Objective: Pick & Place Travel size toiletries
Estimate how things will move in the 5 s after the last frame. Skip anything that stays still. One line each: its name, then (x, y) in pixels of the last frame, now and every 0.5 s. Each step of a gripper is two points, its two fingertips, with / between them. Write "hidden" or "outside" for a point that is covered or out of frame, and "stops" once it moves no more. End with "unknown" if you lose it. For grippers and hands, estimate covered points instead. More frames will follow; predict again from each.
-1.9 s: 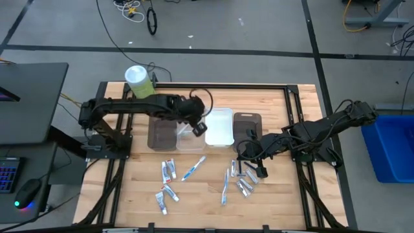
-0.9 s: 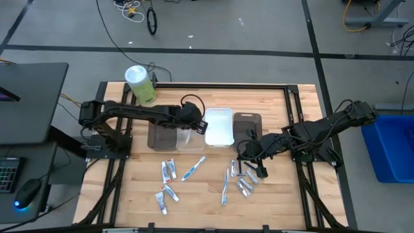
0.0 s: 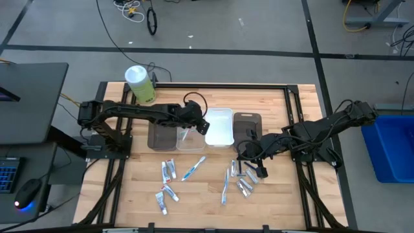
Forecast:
robot's left gripper: (198, 118)/(206, 122) (207, 116)/(211, 121) (204, 133)/(205, 135) (197, 144)/(197, 145) (191, 153)/(191, 154) (190, 158)/(190, 159) (199, 161)/(199, 162) (196, 159)/(195, 167) (187, 156)/(185, 169) (186, 156)/(184, 168) (184, 150)/(183, 161)
robot's right gripper: (238, 159)/(238, 159) (238, 159)/(238, 159) (238, 160)/(238, 159) (238, 160)/(238, 159) (238, 160)/(238, 159) (238, 160)/(238, 160) (238, 160)/(238, 160) (238, 160)/(238, 160) (238, 160)/(238, 160) (239, 168)/(237, 165) (233, 173)/(228, 162)

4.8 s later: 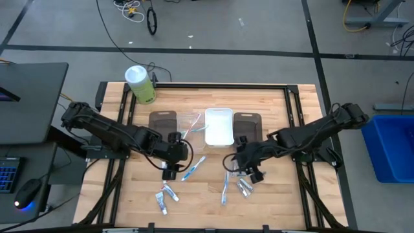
wrapped blue toothbrush: (225, 187) (225, 187) (225, 187) (225, 187) (225, 187) (224, 185) (223, 183) (216, 169) (208, 150) (204, 126) (204, 116)
robot's left gripper: (185, 155)/(184, 166) (182, 145)/(181, 155) (178, 136)/(178, 147) (178, 136)/(179, 146) (178, 134)/(179, 145) (178, 133)/(179, 143) (178, 134)/(179, 143) (181, 133)/(181, 141) (185, 119)/(188, 130) (193, 114)/(196, 128) (197, 105)/(199, 118)
robot's right gripper: (235, 170)/(232, 160) (232, 178)/(226, 169) (231, 182)/(225, 174) (230, 183)/(224, 176) (229, 181)/(225, 177) (228, 180)/(227, 178) (227, 179)/(226, 178) (223, 172)/(222, 171) (214, 150)/(214, 149) (207, 130)/(207, 129) (207, 121)/(207, 120)

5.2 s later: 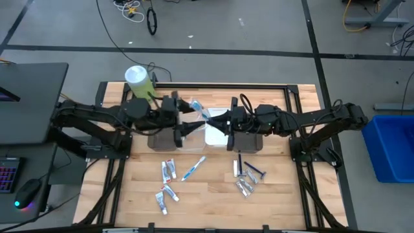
wrapped blue toothbrush: (204, 115) (203, 113) (203, 115) (203, 115) (203, 115) (195, 111) (187, 107) (182, 106) (188, 113) (191, 123) (191, 129)
robot's left gripper: (204, 108)/(206, 121) (210, 106)/(211, 116) (210, 110)/(211, 112) (210, 111)/(211, 111) (210, 110)/(210, 110) (209, 107)/(209, 108) (193, 98)/(193, 99) (187, 99)/(188, 100) (196, 106)/(196, 107) (202, 121)/(202, 122) (198, 126)/(199, 127)
robot's right gripper: (207, 120)/(207, 119) (207, 120)/(207, 119) (207, 121)/(207, 119) (207, 121)/(207, 119) (207, 121)/(207, 119) (206, 122)/(207, 116) (216, 117)/(217, 108) (216, 117)/(217, 111) (217, 119)/(217, 117) stops

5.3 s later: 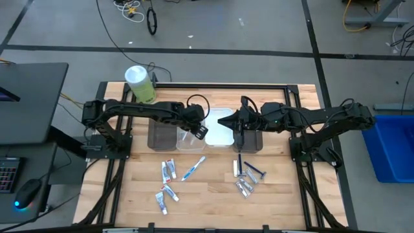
robot's left gripper: (197, 127)/(199, 128) (192, 126)/(199, 131) (192, 114)/(195, 117) (192, 105)/(192, 105) (194, 112)/(194, 113) stops
robot's right gripper: (218, 121)/(218, 120) (218, 122)/(218, 120) (227, 119)/(227, 117) (242, 115)/(242, 114) (248, 131)/(248, 130) (250, 154)/(250, 153) (255, 169)/(255, 168) (258, 178)/(257, 170) (258, 174)/(260, 165) stops

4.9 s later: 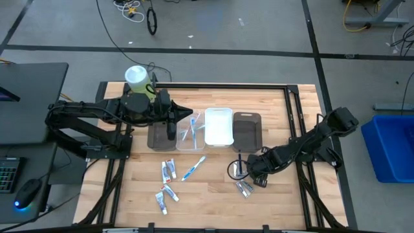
dark blue razor: (256, 170) (256, 171) (257, 170) (247, 164) (238, 156) (232, 143) (227, 121) (228, 118) (223, 121) stops
robot's left gripper: (193, 111)/(193, 112) (193, 111)/(193, 112) (193, 111)/(193, 112) (193, 111)/(193, 112) (186, 105)/(186, 106) stops
robot's right gripper: (258, 173)/(259, 167) (260, 174)/(260, 172) (262, 174)/(263, 172) (252, 168)/(252, 166) (240, 162)/(240, 160) (232, 146)/(232, 144) (227, 123)/(227, 121) (228, 124)/(229, 122) (224, 128)/(224, 127) stops

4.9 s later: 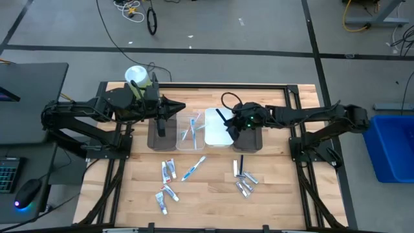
dark blue razor: (223, 118) (221, 122) (221, 123) (221, 123) (221, 123) (221, 123) (217, 129) (214, 134) stops
robot's right gripper: (224, 124)/(225, 123) (222, 128)/(223, 127) (221, 128)/(222, 127) (221, 128)/(222, 127) (221, 128)/(222, 127) (221, 128)/(222, 127) (221, 128)/(223, 126) (219, 130)/(224, 124) (225, 144)/(226, 136) (242, 163)/(238, 153) (245, 166)/(238, 159)

